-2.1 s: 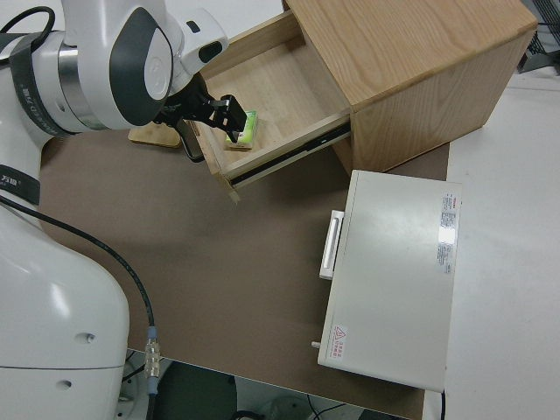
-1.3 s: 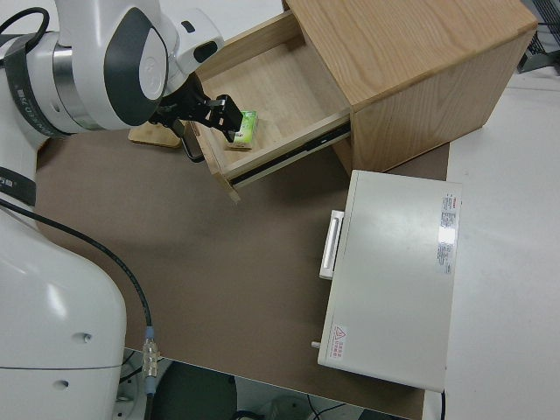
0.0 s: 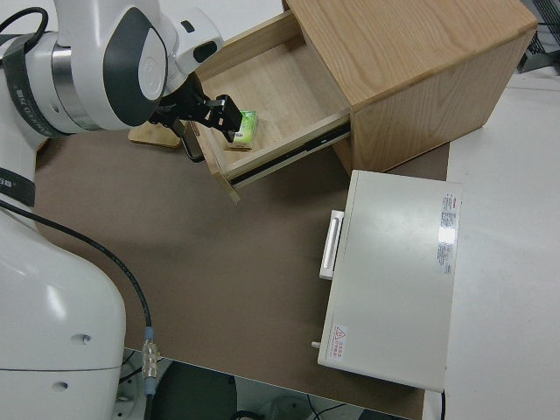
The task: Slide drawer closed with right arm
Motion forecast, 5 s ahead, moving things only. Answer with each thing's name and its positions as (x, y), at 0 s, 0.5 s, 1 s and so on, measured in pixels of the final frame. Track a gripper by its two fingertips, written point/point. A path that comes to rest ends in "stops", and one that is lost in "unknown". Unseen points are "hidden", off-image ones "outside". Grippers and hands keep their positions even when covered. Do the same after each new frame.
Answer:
robot's right gripper: (231, 138)/(184, 134) (228, 137)/(180, 132) (224, 137)/(177, 131) (206, 141)/(185, 138) (166, 150)/(166, 150) (131, 174)/(131, 173) (124, 199)/(124, 199) (140, 191)/(140, 191) (153, 185)/(153, 185) (166, 163)/(166, 163) (182, 157)/(182, 157)

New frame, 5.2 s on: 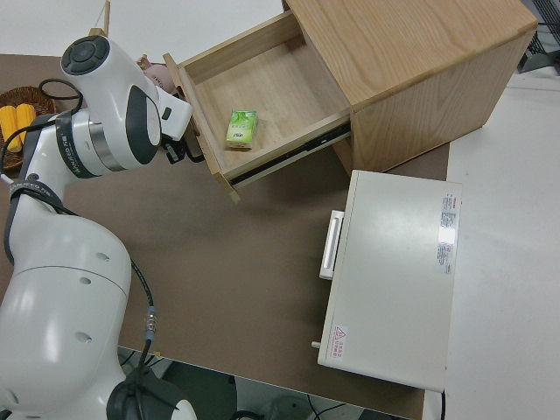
wooden drawer with black handle: (261, 107) (280, 97) (299, 87) (319, 78) (339, 69) (360, 59) (374, 52) stops
green tissue pack: (242, 129) (262, 119) (283, 109) (300, 101) hidden hidden hidden hidden hidden hidden hidden
robot's right gripper: (183, 151)/(183, 150) (194, 136)/(193, 135) (216, 127)/(216, 126) (250, 121)/(250, 121) (284, 111)/(284, 111) (307, 106)/(307, 106) (312, 106)/(312, 106) (313, 107)/(313, 106) (290, 112)/(284, 106) (260, 133)/(229, 112) (241, 149)/(200, 137)

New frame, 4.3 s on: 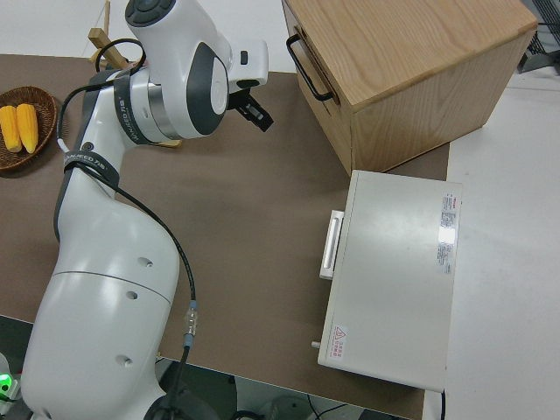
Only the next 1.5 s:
robot's right gripper: (267, 126)/(247, 109) (245, 141)/(206, 125) (244, 164)/(197, 159) (253, 182)/(202, 181)

